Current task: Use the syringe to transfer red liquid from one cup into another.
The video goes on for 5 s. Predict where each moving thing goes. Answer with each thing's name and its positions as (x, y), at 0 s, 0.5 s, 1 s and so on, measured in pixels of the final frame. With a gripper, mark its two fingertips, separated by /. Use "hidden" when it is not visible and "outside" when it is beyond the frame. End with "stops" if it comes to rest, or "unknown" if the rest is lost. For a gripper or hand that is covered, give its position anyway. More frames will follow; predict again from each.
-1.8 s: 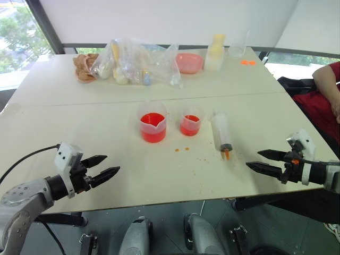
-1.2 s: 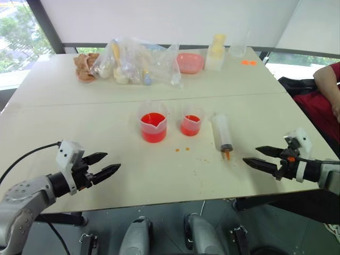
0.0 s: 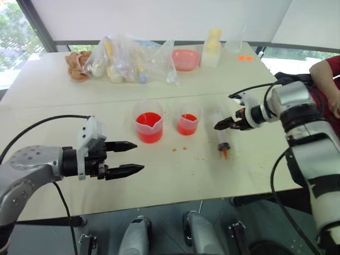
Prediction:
clear syringe with orange tip: (220, 132) (228, 133) (203, 74) (158, 39) (144, 90) (143, 94) (143, 95) (146, 95) (149, 95) (149, 93) (146, 91)
left gripper: (138, 146)/(144, 167) (138, 147)/(147, 167) (104, 109)/(117, 125) (73, 70)/(92, 83) (98, 50)/(115, 68) (117, 51)/(132, 69) (130, 54)/(141, 69) (139, 58)/(144, 69) (147, 63)/(148, 69) (147, 59)/(147, 66) (142, 53)/(144, 63)
right gripper: (218, 123)/(214, 128) (220, 122)/(215, 128) (202, 58)/(189, 66) (166, 20)/(141, 25) (149, 74)/(130, 81) (147, 77)/(128, 85) (148, 80)/(129, 87) (151, 82)/(133, 88) (155, 83)/(137, 89) (156, 85)/(138, 90) (153, 88)/(135, 92)

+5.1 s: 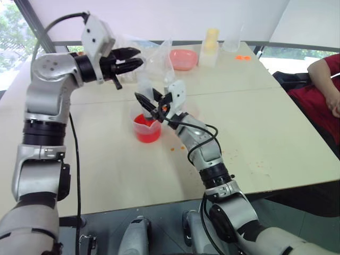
clear syringe with orange tip: (146, 90) (143, 80) (167, 49) (202, 66) (197, 70) (194, 74) (193, 77) (190, 80) (196, 84) (216, 89) (237, 94)
left gripper: (141, 52)/(143, 62) (109, 79)/(123, 96) (109, 79)/(124, 94) (142, 57)/(155, 74) (175, 12)/(190, 33) (187, 20)/(197, 36) (195, 32)/(198, 39) (191, 38)/(193, 43) (185, 53)/(188, 60) (175, 79)/(180, 92) (165, 104)/(171, 123)
right gripper: (152, 88)/(134, 93) (150, 69)/(130, 74) (174, 43)/(153, 43) (209, 60)/(190, 61) (205, 63)/(185, 65) (202, 69)/(184, 71) (201, 71)/(183, 73) (197, 72)/(179, 73) (202, 74)/(185, 76) (218, 78)/(206, 80) (234, 82)/(227, 85)

